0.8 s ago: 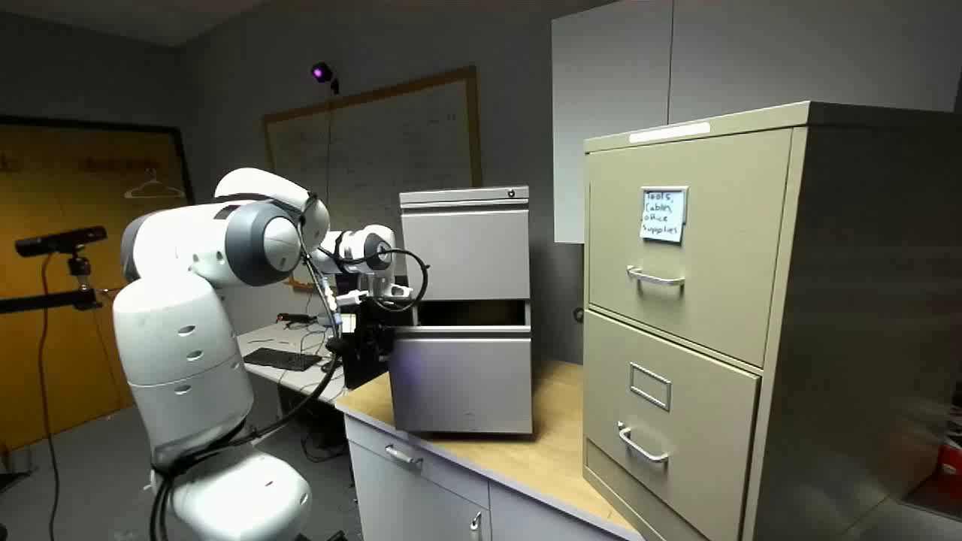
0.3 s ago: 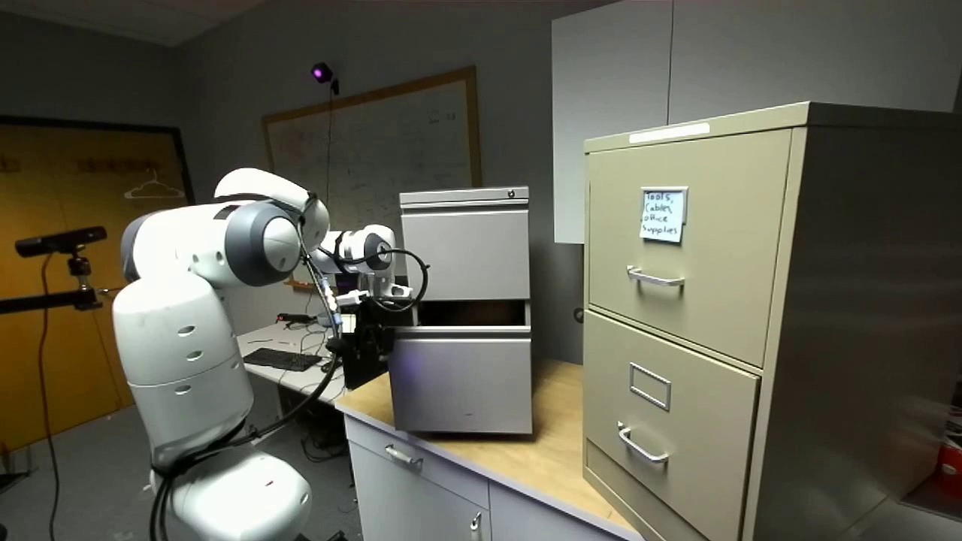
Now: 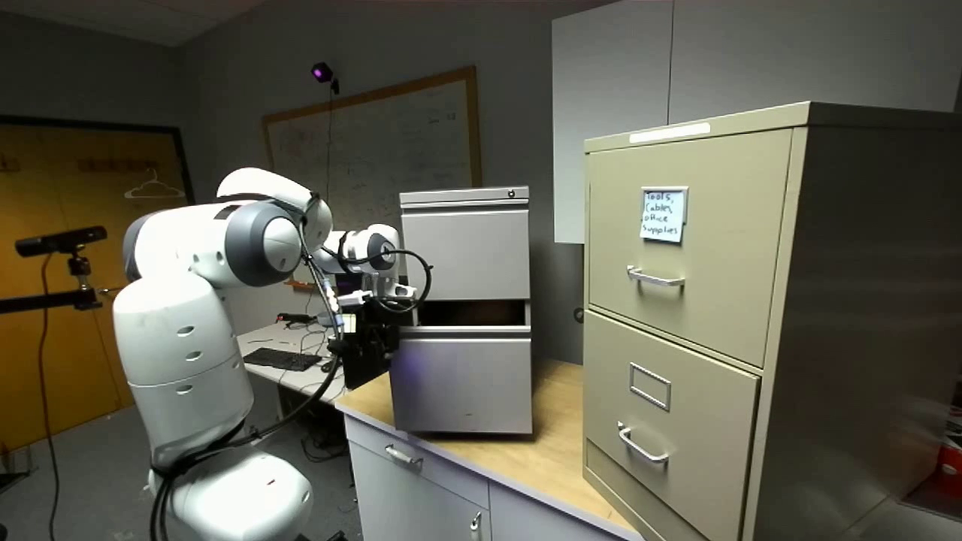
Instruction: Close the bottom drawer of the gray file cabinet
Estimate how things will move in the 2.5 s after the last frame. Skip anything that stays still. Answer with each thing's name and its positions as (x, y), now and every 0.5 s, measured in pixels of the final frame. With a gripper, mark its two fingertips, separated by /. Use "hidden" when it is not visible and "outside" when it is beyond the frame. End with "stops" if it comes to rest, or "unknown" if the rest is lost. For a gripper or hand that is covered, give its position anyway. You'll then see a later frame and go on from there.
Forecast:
gripper: (386, 369)/(367, 367) (408, 374)/(397, 370) (437, 379)/(436, 378) (458, 390)/(458, 389) (472, 349)/(472, 348) (475, 331)/(475, 330)

